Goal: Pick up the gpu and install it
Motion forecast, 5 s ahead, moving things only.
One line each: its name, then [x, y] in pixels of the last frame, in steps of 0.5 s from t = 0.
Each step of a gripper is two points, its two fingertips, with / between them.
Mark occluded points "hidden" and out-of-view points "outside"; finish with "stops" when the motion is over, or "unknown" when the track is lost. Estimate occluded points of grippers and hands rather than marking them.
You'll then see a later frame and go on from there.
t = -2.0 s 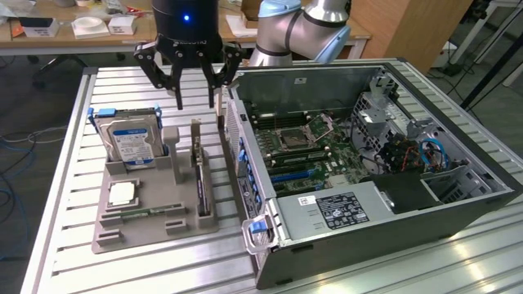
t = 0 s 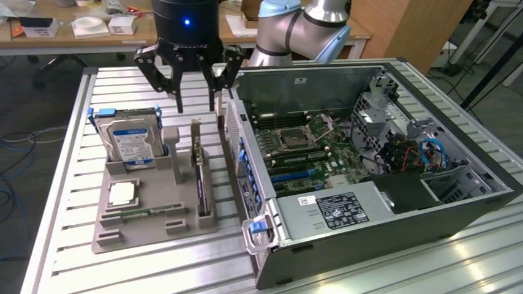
gripper: [210, 108]/[182, 110] [210, 110]/[182, 112] [210, 112]/[182, 114] [210, 114]/[183, 115] [211, 116]/[183, 117] [211, 117]/[183, 119] [211, 119]/[183, 121] [211, 121]/[184, 123] [211, 124]/[184, 125] [211, 126]/[184, 128] [212, 128]/[185, 130]

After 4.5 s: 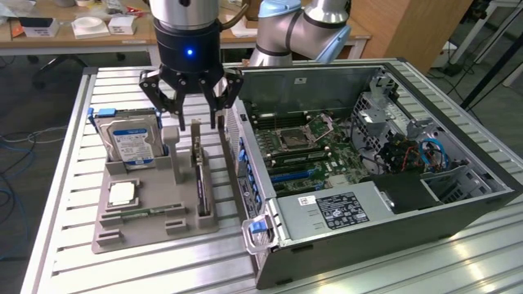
gripper: [211, 126]/[184, 128] [212, 128]/[185, 130] [212, 131]/[185, 132] [212, 133]/[185, 135] [212, 135]/[185, 137] [212, 137]/[186, 139] [213, 139]/[186, 141] [213, 141]/[186, 143] [213, 143]/[187, 145] stops

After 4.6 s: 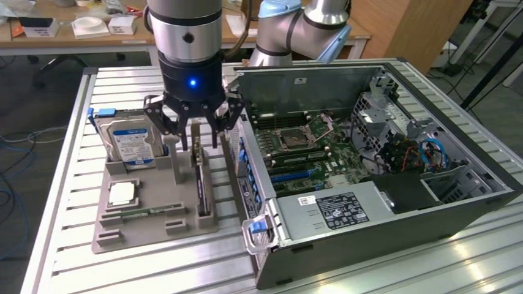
gripper: [213, 145]/[187, 148] [213, 147]/[187, 149] [214, 149]/[187, 151] [214, 151]/[188, 153] [214, 152]/[188, 155] [214, 154]/[188, 156] [214, 155]/[188, 158] [214, 157]/[188, 160] [214, 159]/[189, 162] stops

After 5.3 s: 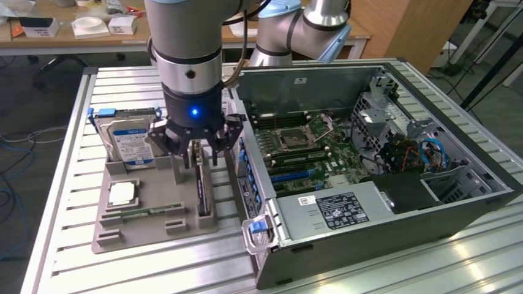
gripper: [214, 163]/[189, 165] [213, 165]/[188, 167] [213, 166]/[188, 169] [212, 167]/[187, 170] [212, 169]/[187, 171] [212, 170]/[187, 173] [212, 172]/[187, 174] [212, 174]/[188, 176] [212, 175]/[188, 178] stops

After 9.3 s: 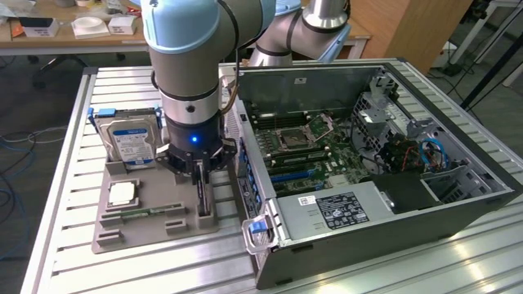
graphics card: [201, 177] [201, 177] [201, 177] [201, 177] [201, 176] [201, 174] [200, 171] [200, 169] [200, 168] stops
gripper: [206, 181]/[195, 182] [206, 181]/[196, 182] [205, 181]/[197, 182] [205, 181]/[197, 182] [205, 179]/[197, 180] [205, 177]/[196, 178] [205, 175]/[196, 176] [205, 173]/[196, 174] [205, 171]/[196, 172] stops

